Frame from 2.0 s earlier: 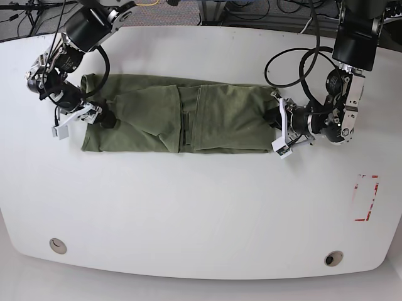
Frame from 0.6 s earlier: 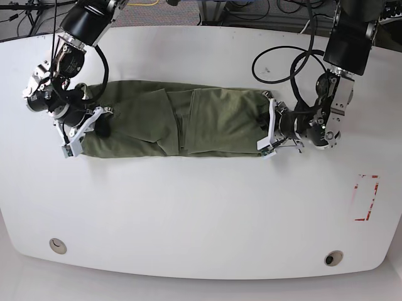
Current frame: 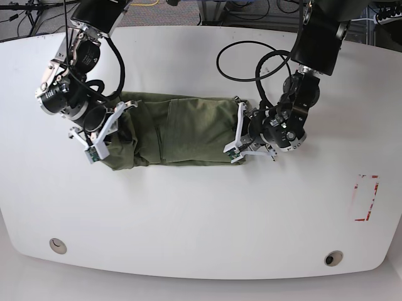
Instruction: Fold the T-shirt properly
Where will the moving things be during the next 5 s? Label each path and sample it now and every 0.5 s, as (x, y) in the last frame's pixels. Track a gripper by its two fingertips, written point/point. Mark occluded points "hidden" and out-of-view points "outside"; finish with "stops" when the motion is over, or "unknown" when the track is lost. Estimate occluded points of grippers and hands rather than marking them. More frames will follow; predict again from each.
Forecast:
olive green T-shirt: (174, 131) (173, 132) (172, 133) (171, 135) (174, 136) (184, 136) (193, 135) stops
robot's left gripper: (235, 127)/(233, 124) (214, 129)/(212, 126) (209, 129)/(208, 126) (209, 128)/(207, 126) (210, 131)/(204, 122) (235, 140)/(226, 131) (256, 157)/(246, 149) (361, 176)/(349, 172) (382, 157)/(371, 154) (381, 153)/(370, 150) (378, 143)/(367, 140)
robot's right gripper: (128, 142)/(127, 143) (156, 153)/(155, 154) (167, 153)/(165, 154) (167, 153)/(165, 154) (191, 140)/(162, 160) (187, 145)/(157, 166) (182, 144)/(152, 165) (193, 120)/(165, 141) (213, 107)/(188, 129) (235, 101)/(212, 125) (222, 116)/(197, 144)

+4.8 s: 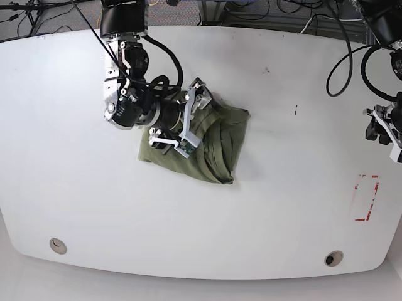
robot's left gripper: (379, 145)/(368, 141) (372, 142)/(361, 138) (370, 138)/(359, 135) (369, 131)/(358, 127) (368, 125)/(357, 122) (367, 122)/(356, 118) (367, 121)/(356, 118) (367, 120)/(356, 117) (367, 120)/(356, 117) (367, 117)/(356, 113) (367, 117)/(356, 113)
robot's right gripper: (224, 111)/(200, 136) (229, 107)/(207, 140) (226, 103)/(208, 130) (218, 102)/(201, 126) (216, 107)/(205, 122) (214, 109)/(207, 119) (211, 114)/(210, 115) (213, 118)/(212, 119) (220, 124)/(220, 124) (231, 132)/(231, 133) (235, 135)/(235, 136)

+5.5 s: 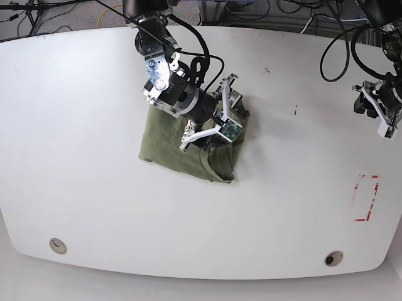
olive green T-shirt: (194, 134) (195, 134) (195, 134) (195, 134) (195, 134) (195, 134) (198, 132) (201, 130) stops
robot's left gripper: (367, 117)/(356, 114) (366, 117)/(356, 114) (341, 129)/(330, 121) (294, 126)/(284, 116) (247, 136)/(235, 128) (225, 128)/(213, 119) (230, 120)/(219, 112) (246, 130)/(235, 122) (259, 152)/(248, 144) (262, 175)/(251, 166) (252, 159)/(241, 149)
robot's right gripper: (242, 125)/(229, 142) (240, 123)/(216, 150) (196, 143)/(180, 155) (165, 166)/(161, 168) (153, 167)/(150, 169) (155, 163)/(152, 165) (165, 153)/(162, 155) (166, 146)/(163, 147) (164, 132)/(161, 134) (156, 134)/(153, 136) (157, 150)/(154, 152)

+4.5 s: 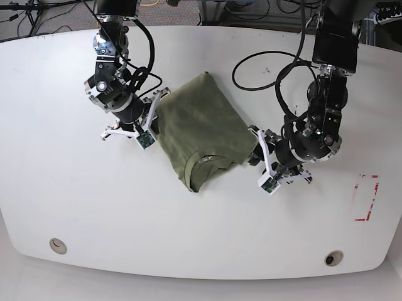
olive green T-shirt: (203, 130) (203, 130) (203, 130) (204, 130) (206, 129) (208, 126) (211, 123) (214, 123) (218, 124) stops
robot's left gripper: (262, 175)/(251, 166) (252, 159)/(241, 149) (233, 140)/(222, 130) (217, 124)/(207, 114) (223, 119)/(214, 110) (240, 120)/(231, 112) (249, 124)/(239, 116) (261, 144)/(250, 135) (264, 158)/(249, 149) (252, 164)/(227, 154) (224, 156)/(199, 147)
robot's right gripper: (156, 134)/(153, 136) (157, 150)/(154, 152) (163, 156)/(160, 158) (172, 151)/(169, 153) (177, 139)/(175, 141) (176, 127)/(174, 129) (180, 126)/(177, 127) (174, 131)/(172, 133) (166, 141)/(163, 143) stops

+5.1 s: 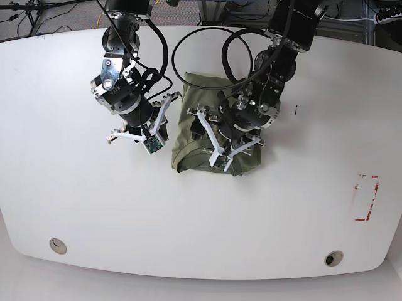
olive green T-shirt: (219, 124) (219, 124) (229, 135) (261, 140) (300, 138) (338, 134) (364, 128) (382, 119) (388, 112) (392, 106) (395, 101)
robot's left gripper: (221, 152)/(196, 141) (217, 140)/(194, 127) (230, 144)/(208, 133) (263, 151)/(240, 140) (313, 149)/(291, 140) (342, 140)/(321, 132) (373, 128)/(354, 124) (385, 118)/(366, 115) (394, 112)/(375, 108) outside/(390, 100) outside/(385, 127)

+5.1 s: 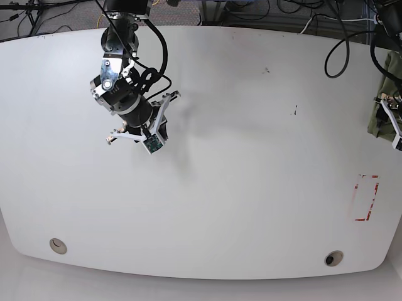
robot's left gripper: (400, 140)/(380, 130) (366, 167)/(341, 163) (339, 156)/(312, 155) (311, 113)/(283, 109) (302, 74)/(274, 69) (293, 26)/(266, 19) outside outside outside outside outside
robot's right gripper: (162, 141)/(159, 142) (162, 154)/(159, 155) (147, 153)/(144, 154) (140, 112)/(137, 114) (147, 63)/(143, 65) (150, 27)/(147, 28) outside outside outside outside outside

